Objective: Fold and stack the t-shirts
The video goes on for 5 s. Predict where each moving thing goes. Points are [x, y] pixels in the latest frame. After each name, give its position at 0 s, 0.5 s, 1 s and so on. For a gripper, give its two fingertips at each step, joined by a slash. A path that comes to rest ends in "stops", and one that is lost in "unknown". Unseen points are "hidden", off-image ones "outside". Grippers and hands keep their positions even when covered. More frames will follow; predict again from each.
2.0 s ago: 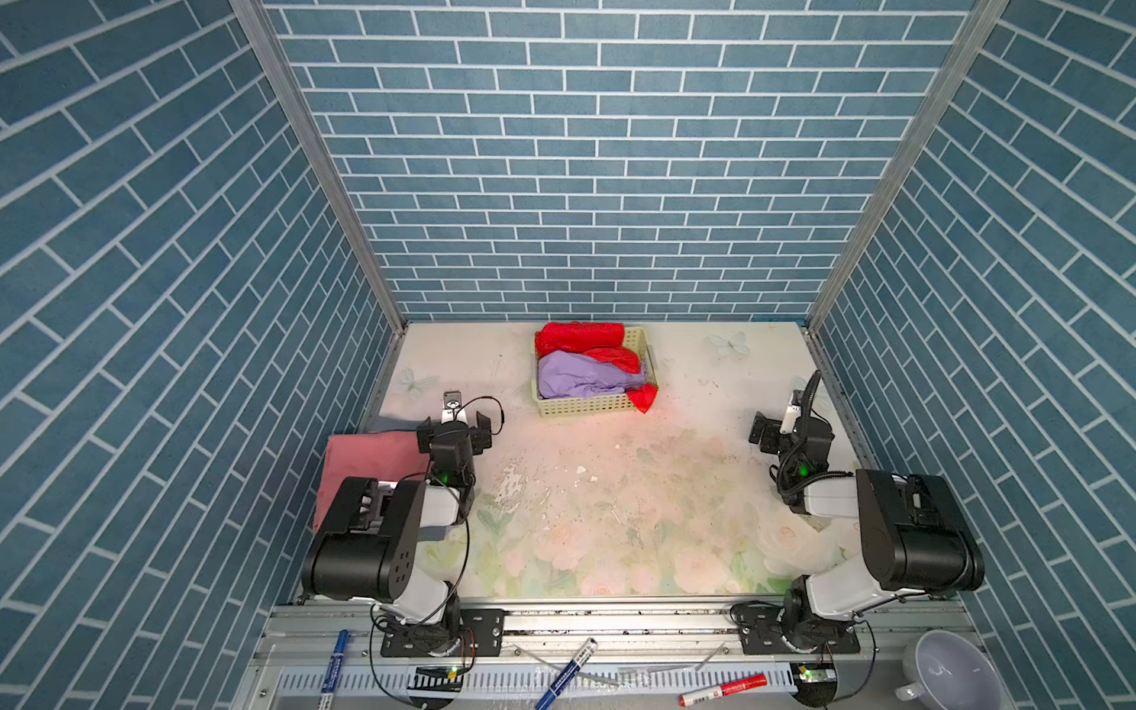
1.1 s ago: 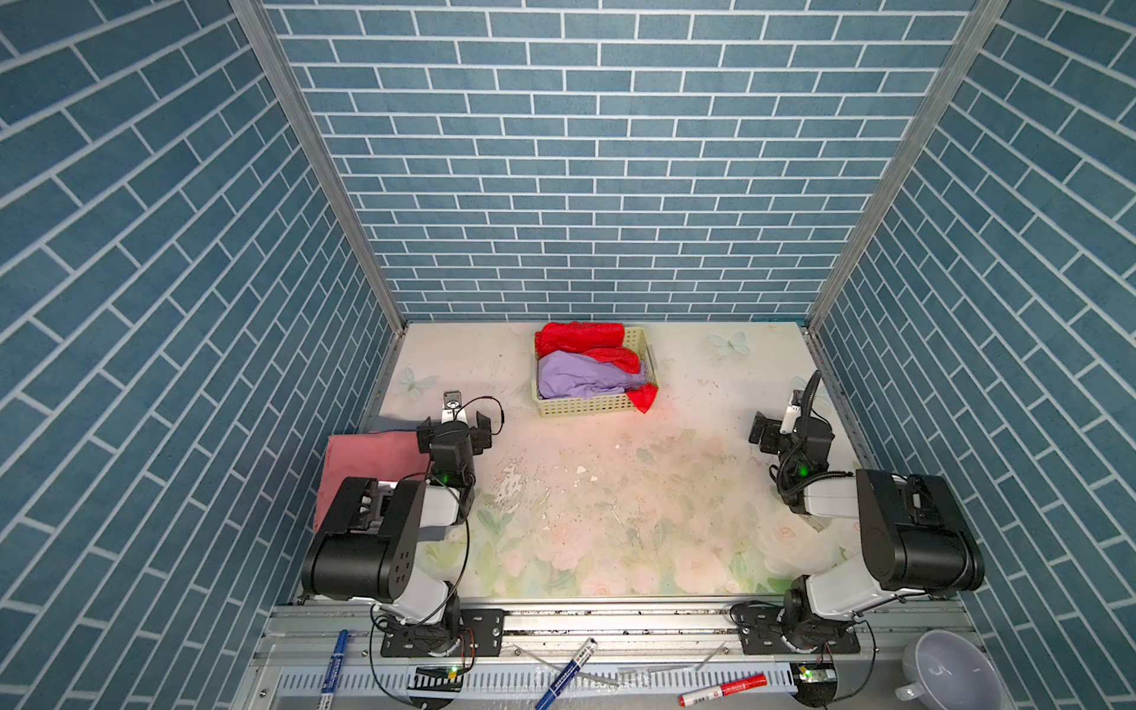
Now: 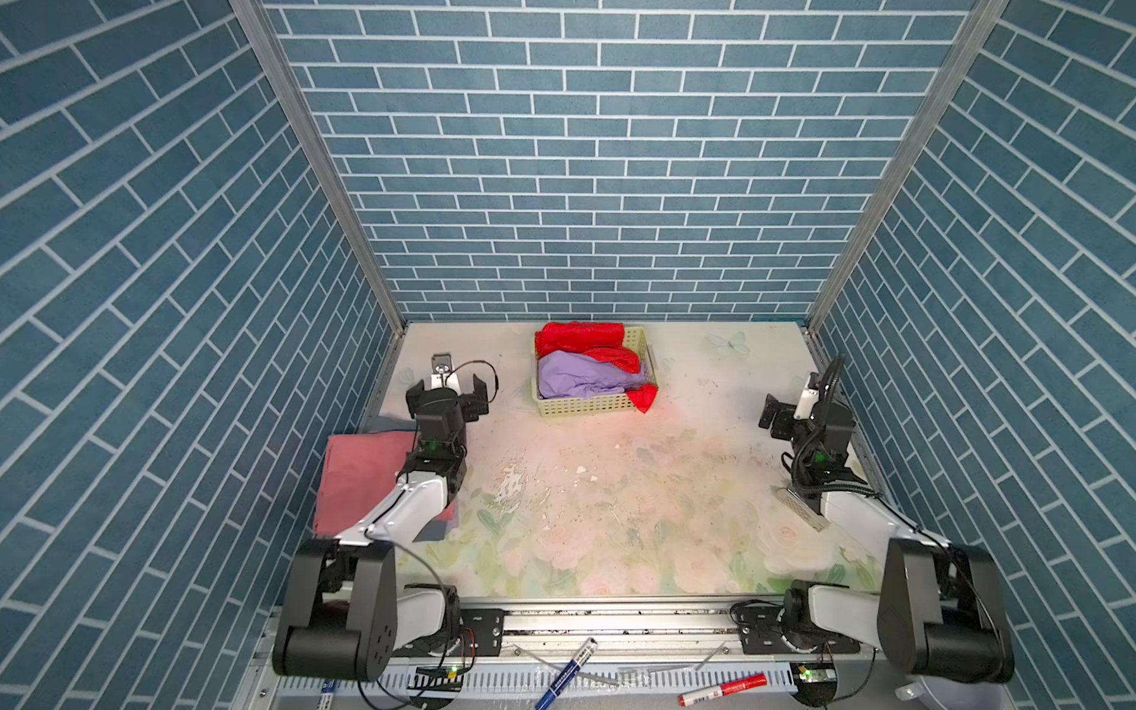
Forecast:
purple t-shirt: [582, 375] [582, 375] [582, 375] [582, 375] [582, 375] [582, 375] [582, 375] [582, 374] [614, 371] [659, 380] [666, 451]
robot's left gripper: [427, 382]/[475, 377] [524, 322]/[564, 312] [567, 340]/[600, 326] [576, 329]/[599, 310] [583, 348]/[614, 334] [525, 357]/[561, 341] [495, 384]/[536, 371] [485, 388]/[527, 375] [508, 362]/[546, 353] [528, 349]/[563, 340] [617, 405]/[657, 401]
robot's right gripper: [768, 397]/[814, 405] [729, 352]/[762, 372] [686, 336]/[715, 354] [689, 331]/[719, 350] [688, 316]/[726, 333] [615, 319]/[642, 324] [557, 378]/[580, 374] [569, 375]/[570, 374] [600, 272]/[601, 271] [699, 325]/[736, 320] [723, 367]/[760, 369]

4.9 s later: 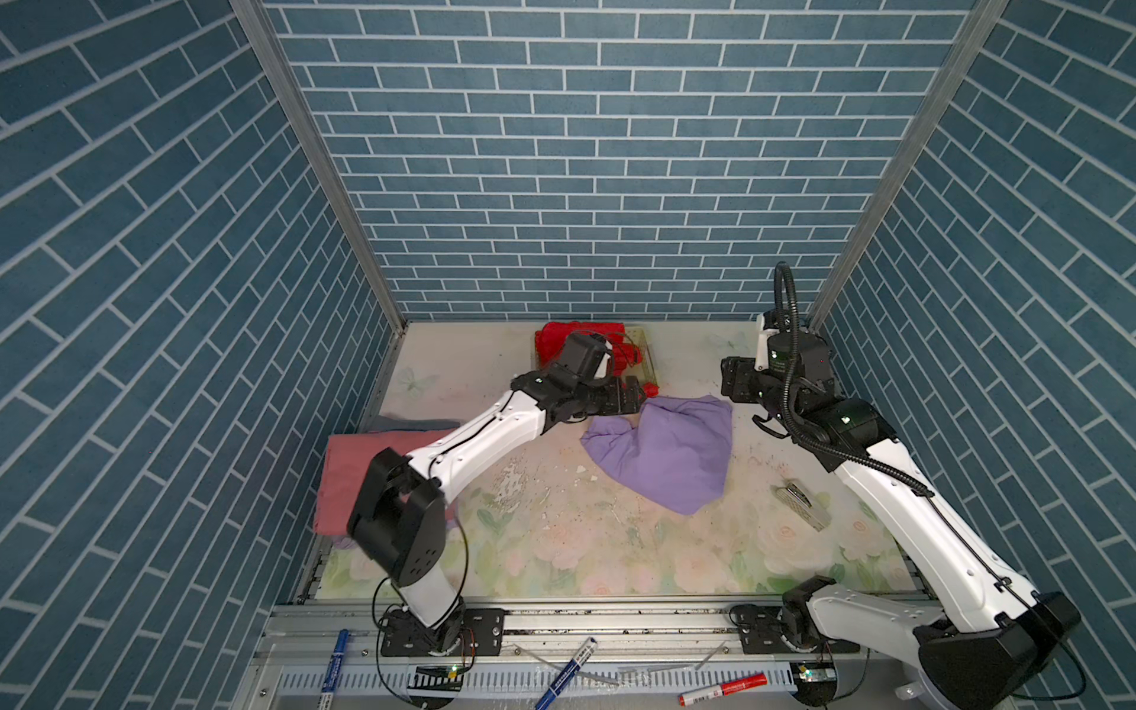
purple t-shirt: [666, 451] [666, 451] [666, 451] [666, 451] [666, 451] [666, 451] [657, 446] [644, 439] [634, 433] stops
green plastic basket: [593, 371] [593, 371] [587, 368] [568, 362] [543, 355] stops
red t-shirt: [589, 357] [589, 357] [584, 357] [567, 354] [547, 349] stops
robot's left gripper: [605, 401]/[645, 397] [664, 391]/[702, 382] [674, 388]/[711, 379] [600, 387]/[637, 379] [578, 403]/[616, 394] [588, 419]/[615, 414] [593, 398]/[594, 398] [530, 353]/[530, 352] [505, 441]/[529, 425] [504, 451]/[530, 437] [487, 463]/[512, 446]
robot's right gripper: [725, 363]/[762, 365] [726, 391]/[760, 395] [744, 392]/[781, 399] [714, 400]/[747, 405] [675, 400]/[703, 404] [637, 399]/[663, 400] [664, 382]/[665, 382] [745, 363]/[765, 365] [717, 400]/[753, 407] [673, 401]/[700, 406] [658, 412]/[680, 414]

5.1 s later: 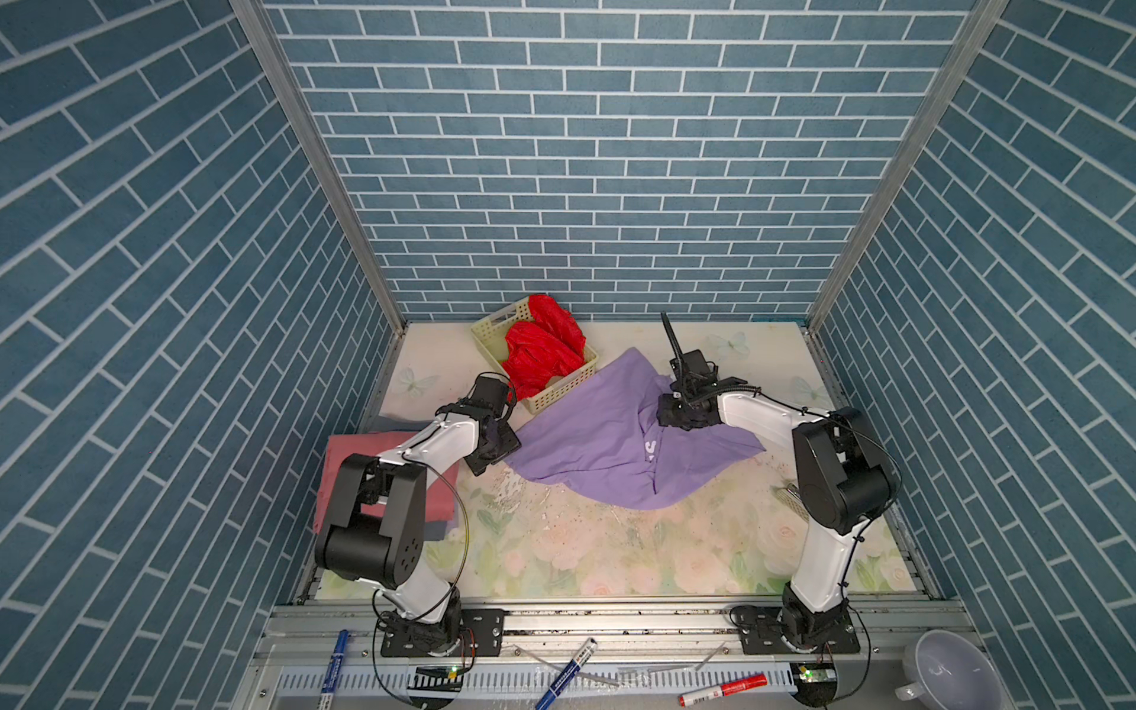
purple t-shirt: [634, 433] [634, 433] [629, 411] [682, 385] [731, 389] [734, 382] [694, 389] [648, 382] [646, 371] [638, 365] [651, 415]
green plastic basket: [536, 353] [536, 353] [536, 353] [536, 353] [536, 353] [536, 353] [517, 350] [491, 346] stops
red t-shirt: [541, 348] [541, 348] [541, 348] [541, 348] [541, 348] [541, 347] [520, 347] [491, 348] stops
robot's left gripper: [486, 463]/[510, 447] [500, 450]/[515, 440] [501, 404]/[502, 404] [529, 313]/[530, 312] [629, 286]/[629, 286] [643, 340]/[644, 339] [613, 358]/[613, 358] [525, 375]/[525, 375] [558, 267]/[558, 267] [523, 354]/[524, 354] [523, 457]/[524, 456]
robot's right gripper: [658, 415]/[679, 417] [664, 428]/[665, 428] [725, 372]/[725, 372] [845, 271]/[846, 271] [828, 251]/[830, 251] [798, 288]/[799, 288] [763, 335]/[763, 335] [746, 331]/[747, 331] [748, 241]/[749, 241] [776, 375]/[803, 383] [749, 416]/[777, 428]

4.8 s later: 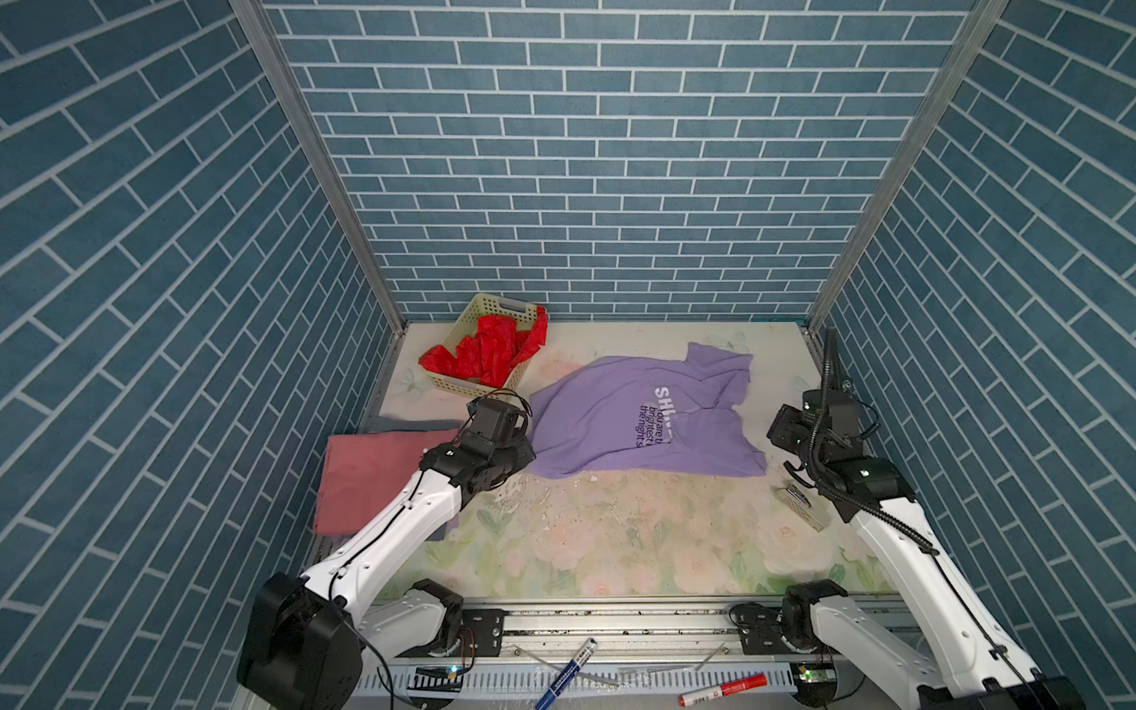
purple t-shirt: [651, 415] [651, 415] [653, 415] [658, 412] [671, 386] [693, 362] [713, 352] [711, 319] [690, 336] [667, 373] [667, 373]
robot's left gripper: [522, 451]/[523, 451] [527, 456]/[528, 456] [537, 439]/[537, 439] [539, 434]/[540, 433] [527, 417]/[527, 416] [509, 321]/[510, 321] [551, 282]/[552, 282] [538, 211]/[539, 210] [525, 425]/[537, 416] [561, 381]/[583, 370] [591, 388]/[612, 380]
robot's right gripper: [778, 415]/[809, 428] [729, 409]/[753, 417] [722, 414]/[737, 421] [746, 402]/[747, 402] [788, 382]/[789, 382] [885, 243]/[887, 243] [815, 219]/[816, 219] [866, 176]/[867, 176] [810, 386]/[837, 393] [765, 355]/[792, 364] [712, 359]/[727, 366]

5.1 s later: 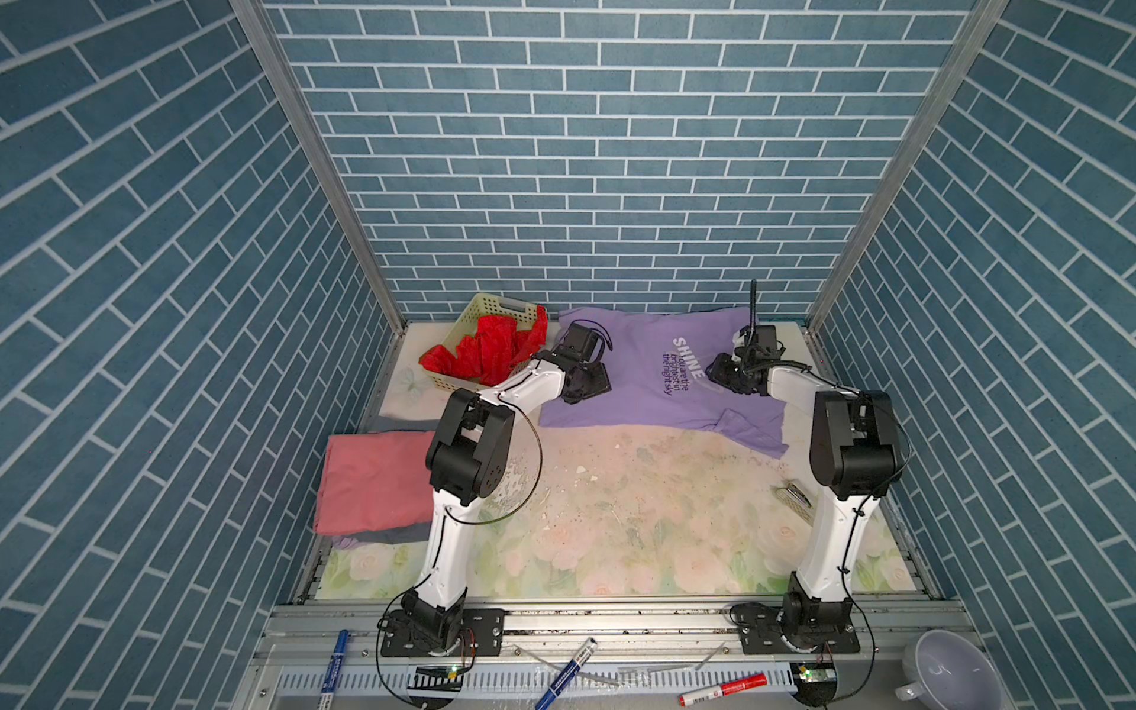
purple t-shirt: [667, 373] [667, 376] [662, 405] [660, 412] [660, 412] [656, 428] [653, 440] stops
robot's left gripper: [587, 392]/[607, 385] [566, 421]/[587, 413] [547, 472]/[569, 462] [575, 412]/[599, 406] [571, 405]/[597, 398] [556, 441]/[582, 431] [552, 429]/[581, 421] [548, 360]/[574, 356] [539, 368]/[563, 363] [554, 367]/[565, 363] [558, 363]/[561, 362]
robot's right gripper: [705, 370]/[719, 376] [702, 415]/[715, 420] [715, 478]/[730, 485] [711, 396]/[731, 404] [695, 388]/[720, 399] [697, 410]/[721, 421] [708, 422]/[735, 434] [721, 341]/[747, 352] [733, 340]/[759, 353] [727, 342]/[748, 351] [734, 346]/[734, 347]

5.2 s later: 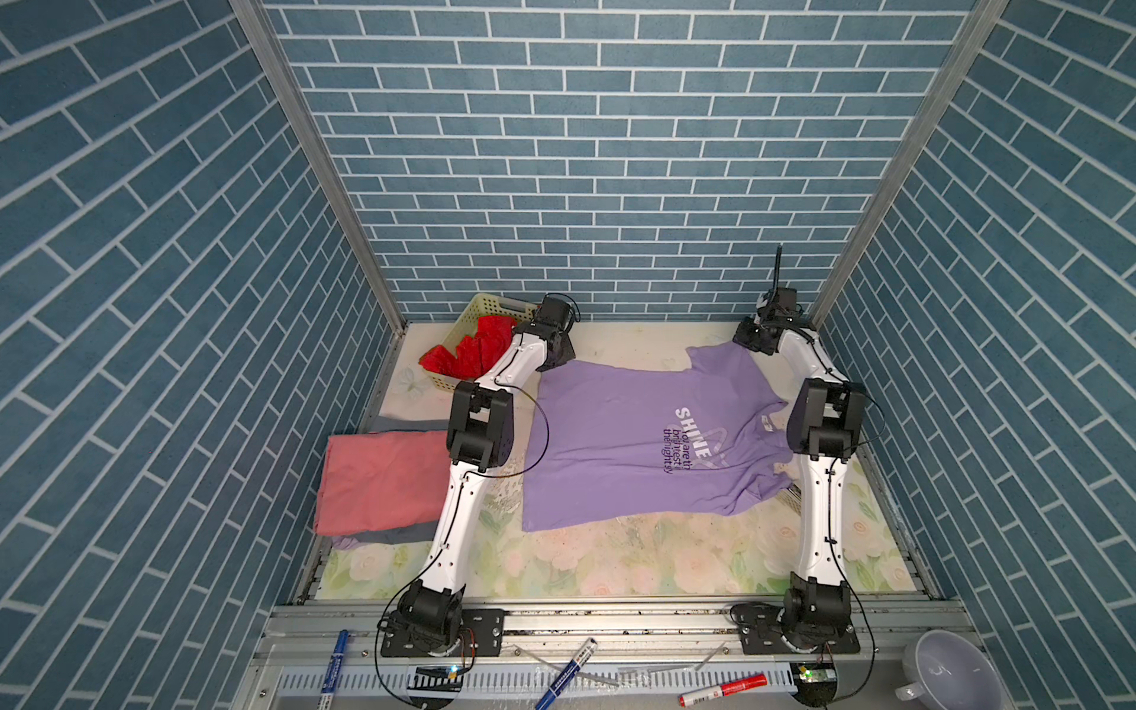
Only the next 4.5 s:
robot's left gripper: [556, 359]/[558, 358] [537, 364]/[558, 357] [550, 353]/[551, 353] [541, 332]/[542, 331] [512, 374]/[527, 366] [520, 373]/[543, 362] [522, 396]/[545, 387] [534, 390]/[535, 390] [543, 351]/[543, 351] [507, 422]/[532, 413]
robot's right gripper: [737, 337]/[738, 337] [744, 320]/[745, 321] [743, 325]/[744, 325] [750, 306]/[750, 307] [753, 375]/[770, 382] [745, 376]/[770, 388] [710, 392]/[735, 402] [703, 410]/[727, 417] [707, 413]/[726, 419] [711, 421]/[729, 426]

